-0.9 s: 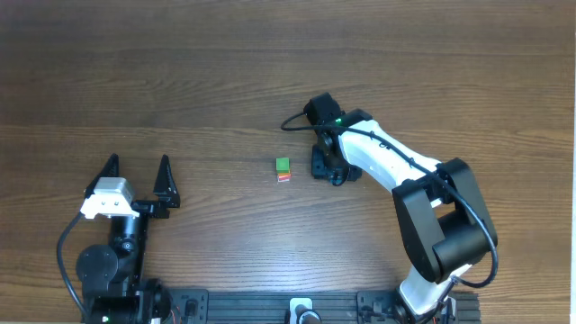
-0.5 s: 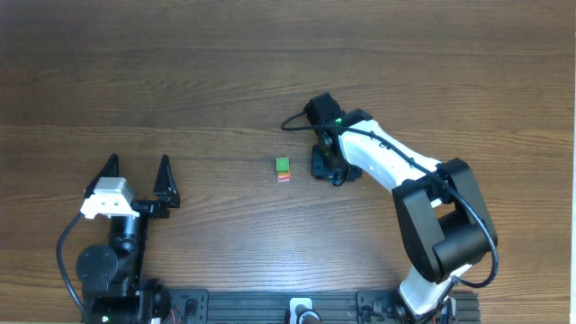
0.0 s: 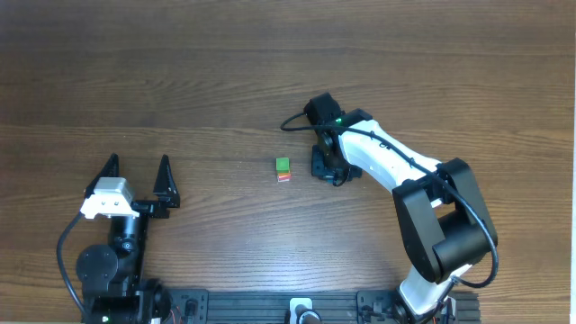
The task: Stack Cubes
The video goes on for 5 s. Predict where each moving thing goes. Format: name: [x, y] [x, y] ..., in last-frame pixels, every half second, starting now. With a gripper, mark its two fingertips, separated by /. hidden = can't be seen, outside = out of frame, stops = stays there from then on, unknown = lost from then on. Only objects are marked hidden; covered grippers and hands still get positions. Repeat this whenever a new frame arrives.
robot's right gripper: [328, 173]/[336, 174] [330, 165]/[337, 165] [293, 148]/[301, 148] [281, 158]/[289, 157] [278, 160]/[286, 159] [278, 160]/[285, 159] [277, 160]/[285, 159] [276, 160]/[286, 159] [273, 161]/[289, 160] [262, 155]/[305, 151] [307, 100]/[352, 100]

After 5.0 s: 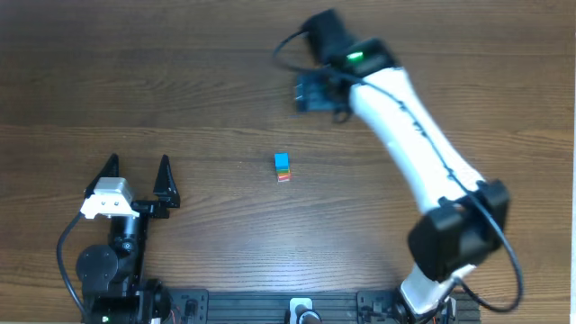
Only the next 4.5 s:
robot's right gripper: [307, 100]/[352, 100] [395, 101]/[446, 108] [396, 141]/[446, 145] [384, 160]/[433, 158] [388, 165]/[437, 163] [402, 165]/[451, 169] stops

